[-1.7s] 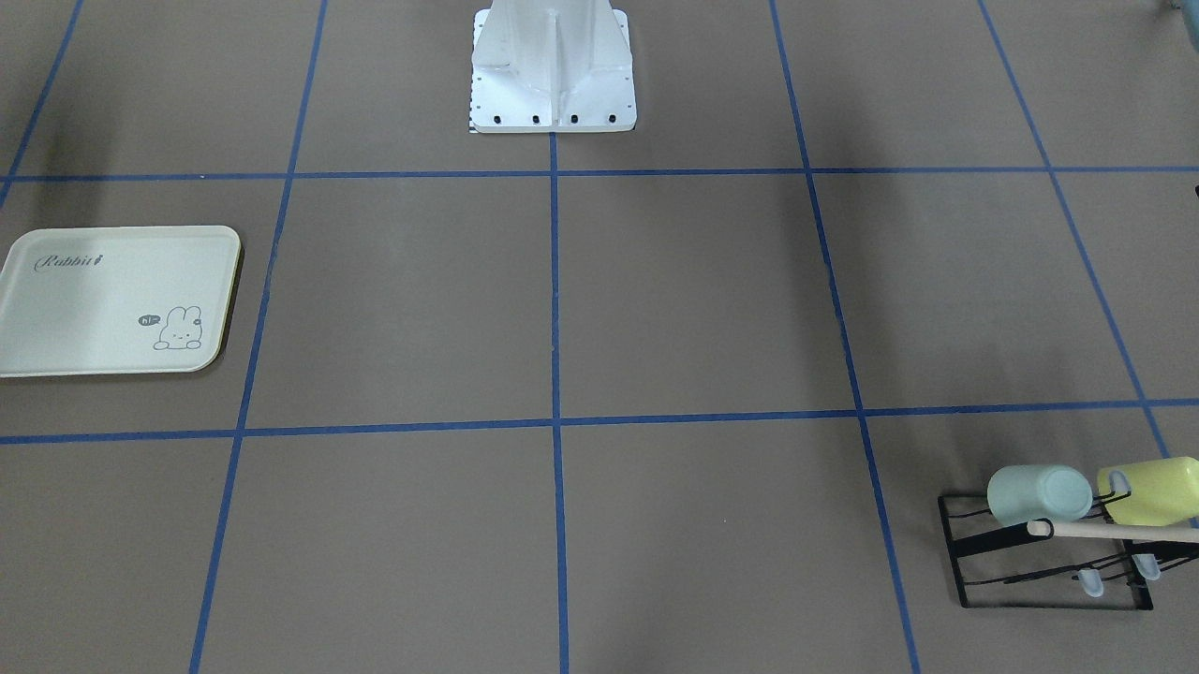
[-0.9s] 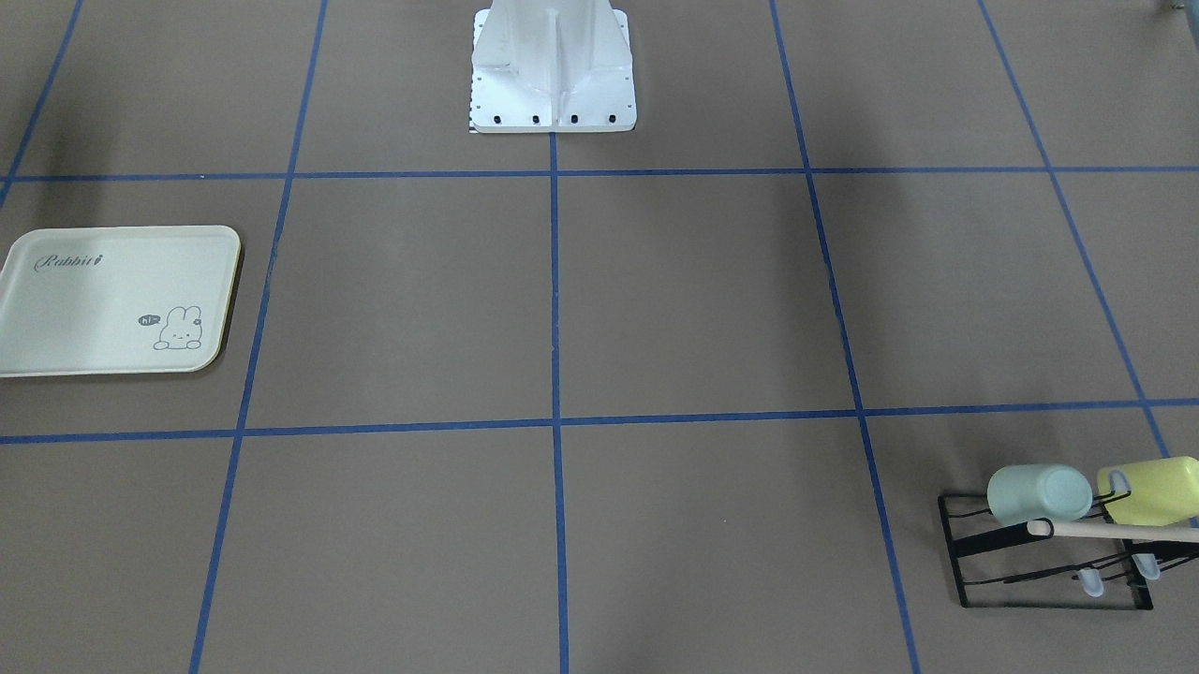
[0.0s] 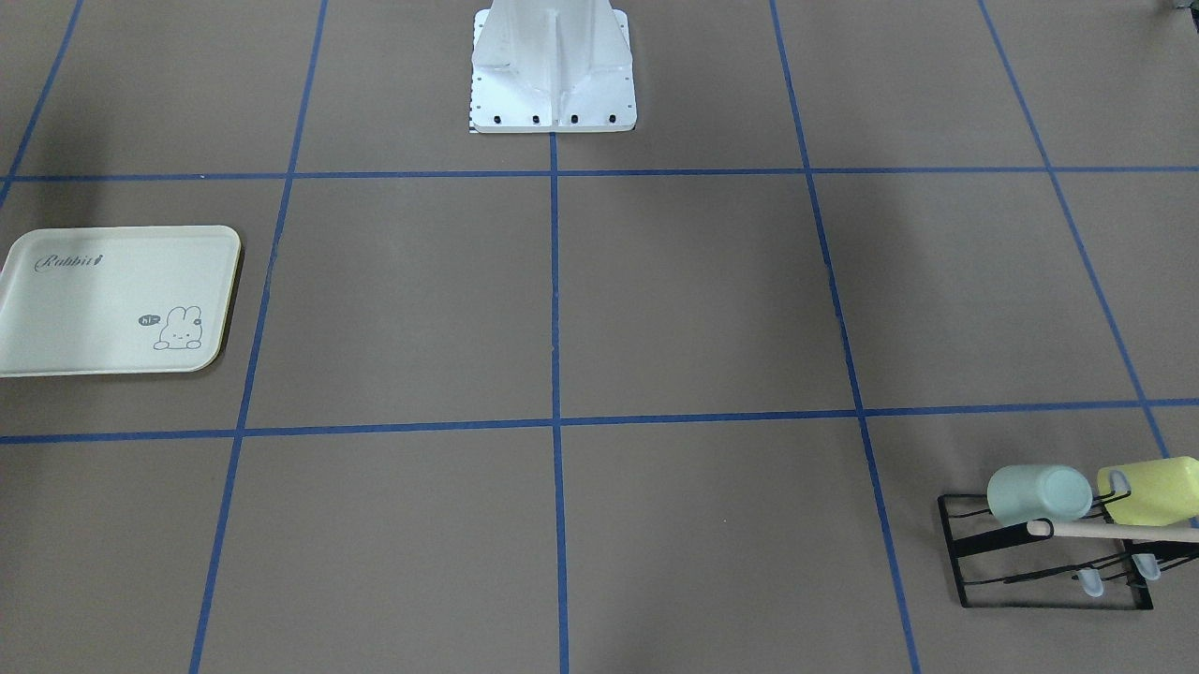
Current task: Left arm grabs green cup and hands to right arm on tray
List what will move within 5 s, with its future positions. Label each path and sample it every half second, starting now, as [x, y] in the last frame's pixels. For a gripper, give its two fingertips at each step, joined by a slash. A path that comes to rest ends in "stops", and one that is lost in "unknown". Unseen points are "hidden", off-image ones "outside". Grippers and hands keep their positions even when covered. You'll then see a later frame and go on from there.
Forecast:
pale green cup: [1040, 494] [1040, 494] [1040, 494] [1040, 494] [1040, 494] [1040, 494] [1038, 494] [1034, 493] [1034, 491] [1047, 489] [1072, 486]
robot's left gripper: outside outside [1197, 443]/[1103, 419] [1124, 476]/[1038, 453] [1106, 493]/[1020, 472] [1098, 499]/[1013, 478] [1099, 502]/[1014, 483] [1092, 502]/[1009, 484] [1080, 501]/[1019, 488] [1081, 499]/[1022, 486] [1104, 499]/[1041, 485]

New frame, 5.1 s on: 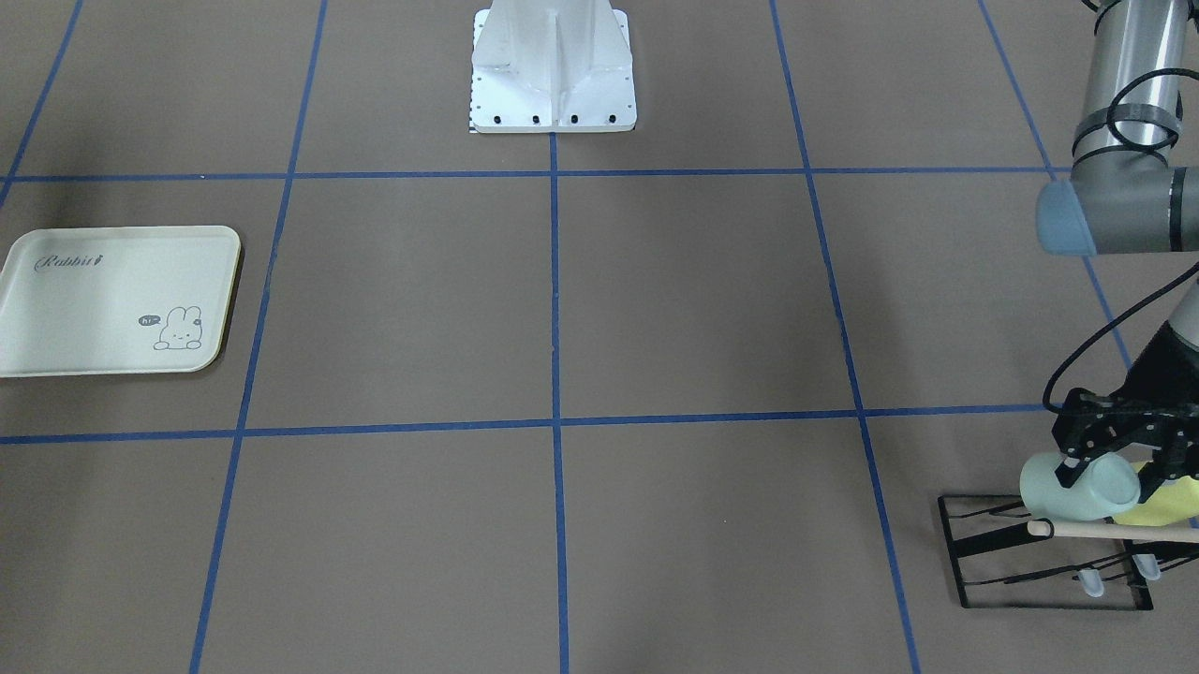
pale green cup: [1079, 485] [1117, 444] [1083, 392] [995, 330] [907, 268] [811, 191] [712, 106] [649, 55] [624, 36] [617, 30] [611, 24]
robot's left gripper: [1123, 496]/[1058, 482] [1194, 454]/[1126, 437] [1168, 403]/[1112, 392] [1061, 366]/[1021, 351] [941, 293]/[916, 266] [805, 195]/[784, 158] [725, 133]/[704, 88] [675, 98]/[651, 49] [655, 73]/[631, 22] [647, 66]/[622, 15] [644, 70]/[620, 21]
robot's right gripper: outside outside outside [25, 219]/outside [142, 172]/[84, 233] [310, 110]/[276, 193] [405, 1]/[398, 109] outside/[485, 49] outside/[511, 39] outside/[530, 43] outside/[542, 29]

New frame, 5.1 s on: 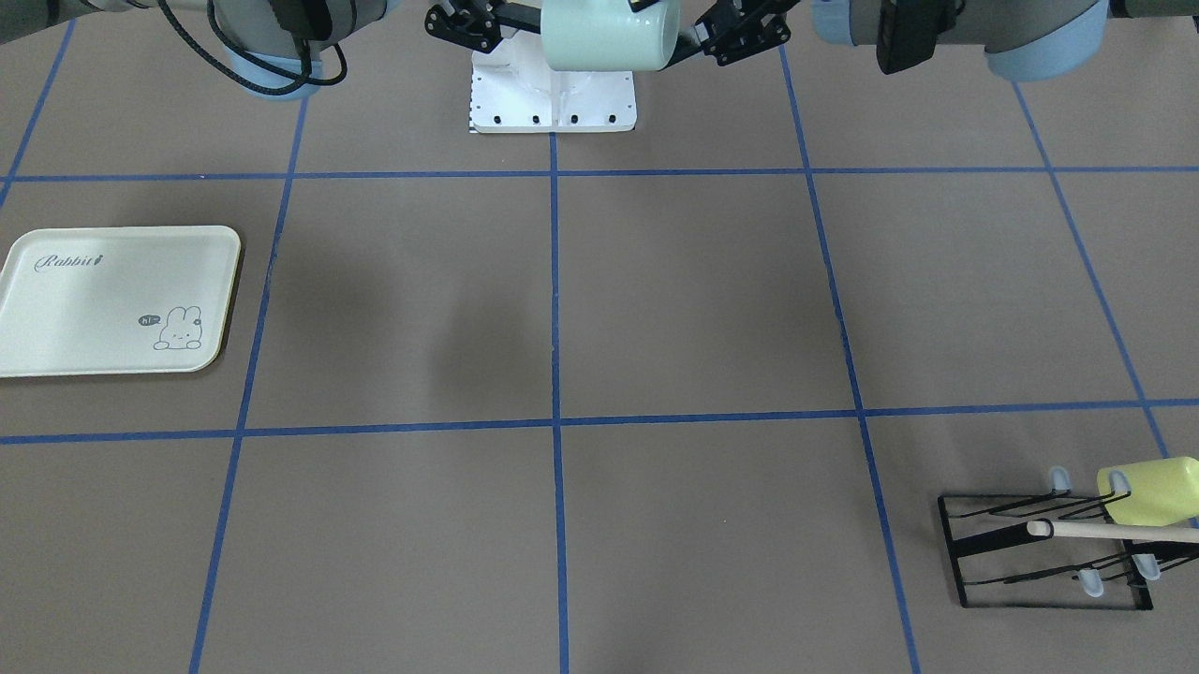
pale green cup: [609, 22] [608, 22] [607, 21] [607, 21] [607, 21] [606, 21] [599, 26] [581, 65] [562, 103] [483, 176] [379, 262]
robot's left gripper: [644, 70]/[620, 21] [642, 67]/[618, 17] [641, 66]/[616, 17] [642, 69]/[617, 20] [642, 70]/[617, 21] [642, 69]/[617, 20] [649, 75]/[618, 13] [657, 78]/[622, 6] [661, 89]/[626, 20] [671, 131]/[634, 70] [734, 212]/[693, 168]
robot's right gripper: outside/[549, 21] outside/[565, 8] outside/[578, 2] outside outside outside/[587, 3] outside outside [563, 33]/[562, 37] [517, 167]/[515, 169] [418, 267]/[416, 268]

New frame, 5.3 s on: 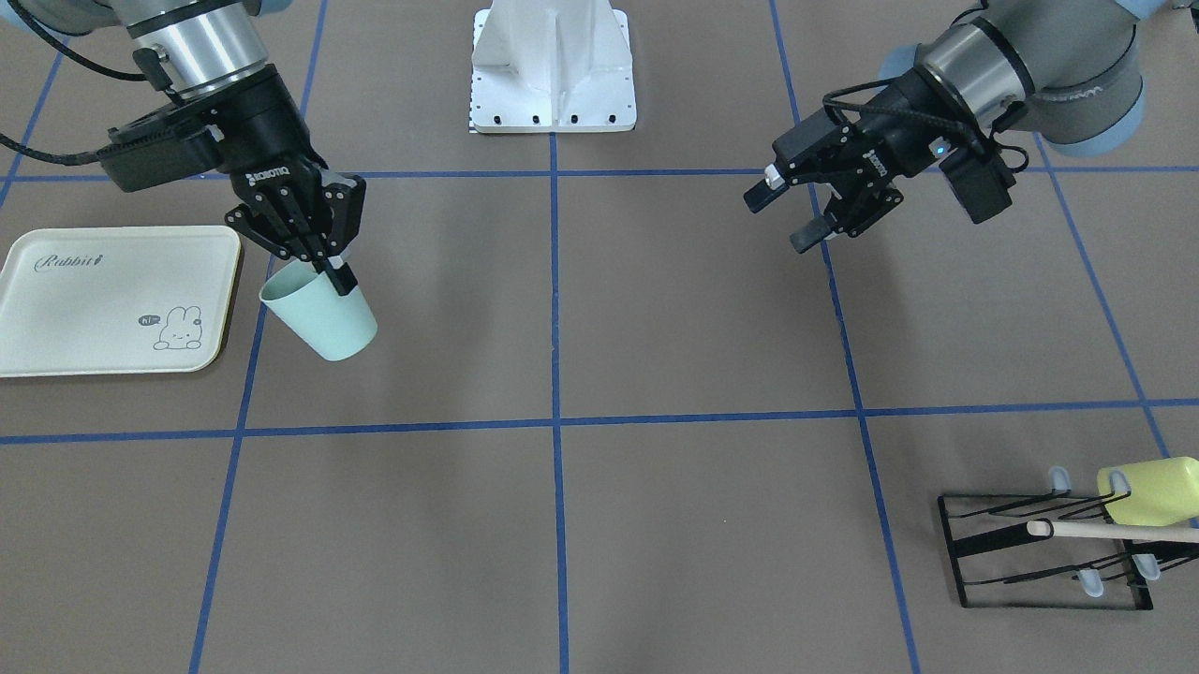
pale green cup: [320, 311] [184, 291] [91, 274] [59, 268] [39, 266] [39, 267] [39, 267] [67, 288] [93, 300] stops
robot's left gripper: [791, 249]/[746, 213] [911, 313]/[850, 291] [1046, 325]/[972, 308] [1184, 299]/[1099, 286] outside outside stops
robot's right gripper: [347, 291]/[344, 292] [212, 282]/[209, 282] [124, 256]/[121, 256] [95, 251]/[92, 251] [67, 247]/[64, 247] [50, 242]/[47, 242] [51, 247]/[48, 248] [105, 283]/[102, 283] [119, 294]/[112, 295] [154, 287]/[82, 293] [81, 282]/outside

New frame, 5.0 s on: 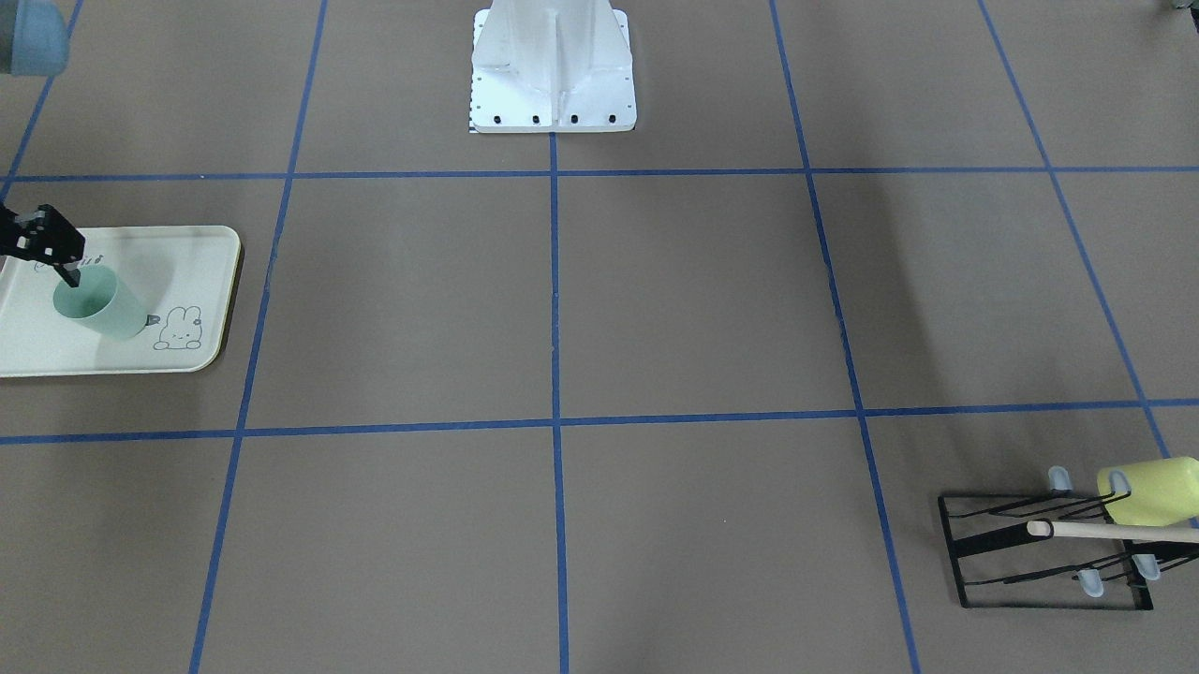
robot's right gripper: [81, 282]/outside outside outside outside outside outside outside stops

